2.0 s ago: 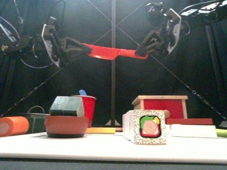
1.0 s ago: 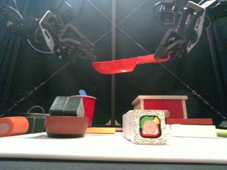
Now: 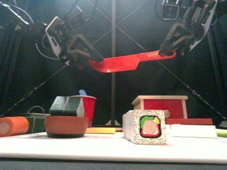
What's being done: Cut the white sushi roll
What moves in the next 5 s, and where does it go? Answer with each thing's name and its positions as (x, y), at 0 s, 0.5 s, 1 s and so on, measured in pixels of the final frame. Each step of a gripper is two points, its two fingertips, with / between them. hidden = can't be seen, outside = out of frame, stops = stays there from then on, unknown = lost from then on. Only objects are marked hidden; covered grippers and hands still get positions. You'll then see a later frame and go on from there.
red plastic knife: (128, 62) (129, 71) (135, 76) (138, 90) (142, 102) (146, 111) (148, 119) (144, 119) (135, 113) (130, 120) (130, 120)
white sushi roll: (144, 127) (144, 127) (144, 127) (144, 127) (144, 127) (142, 126) (140, 127) (137, 127) stops
brown bowl: (67, 126) (67, 126) (67, 126) (67, 126) (67, 126) (67, 126) (71, 127) (72, 127) (65, 127) (61, 127) (60, 126)
dark green sushi roll: (67, 108) (67, 108) (67, 108) (67, 108) (67, 108) (67, 108) (70, 109) (72, 110) (65, 109) (61, 109) (60, 109)
red and white sushi block: (192, 128) (192, 128) (192, 128) (192, 128) (192, 128) (192, 128) (188, 128) (183, 128) stops
left gripper: (103, 60)/(100, 65) (103, 71)/(101, 73) (104, 74)/(102, 75) (107, 89)/(105, 89) (109, 101)/(107, 101) (111, 106)/(109, 106) (114, 112)/(112, 112) (112, 115)/(110, 115) (106, 117)/(104, 116) (99, 122)/(97, 121) (100, 125)/(98, 124)
right gripper: (160, 54)/(162, 55) (161, 62)/(164, 63) (175, 71)/(177, 72) (180, 84)/(181, 85) (184, 98)/(186, 98) (189, 113)/(190, 112) (189, 126)/(190, 125) (182, 122)/(183, 122) (172, 106)/(174, 105) (168, 113)/(170, 113) (168, 113)/(170, 113)

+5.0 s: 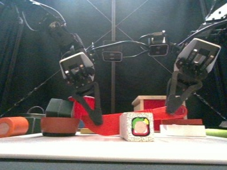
red plastic knife: (130, 120) (129, 116) (129, 108) (131, 94) (135, 103) (139, 113) (141, 119) (138, 111) (138, 98) (140, 95) (143, 105)
left gripper: (100, 125)/(98, 124) (102, 125)/(99, 124) (103, 120)/(100, 119) (103, 103)/(100, 103) (105, 111)/(102, 111) (107, 119)/(104, 119) (108, 124)/(106, 124) (108, 117)/(105, 117) (108, 105)/(105, 105) (107, 101)/(105, 101) (106, 109)/(104, 109)
right gripper: (168, 113)/(170, 113) (163, 105)/(165, 105) (160, 94)/(162, 94) (167, 80)/(169, 80) (172, 92)/(174, 92) (178, 104)/(180, 104) (181, 112)/(183, 112) (174, 103)/(176, 103) (177, 89)/(179, 89) (184, 87)/(186, 87) (189, 100)/(191, 100)

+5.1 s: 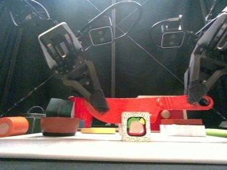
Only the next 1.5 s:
red plastic knife: (144, 108) (145, 123) (144, 114) (144, 109)
left gripper: (106, 112)/(104, 111) (105, 128)/(102, 127) (101, 118)/(98, 118) (99, 113)/(96, 113)
right gripper: (190, 103)/(192, 103) (195, 120)/(197, 119) (198, 110)/(199, 110) (199, 104)/(201, 104)

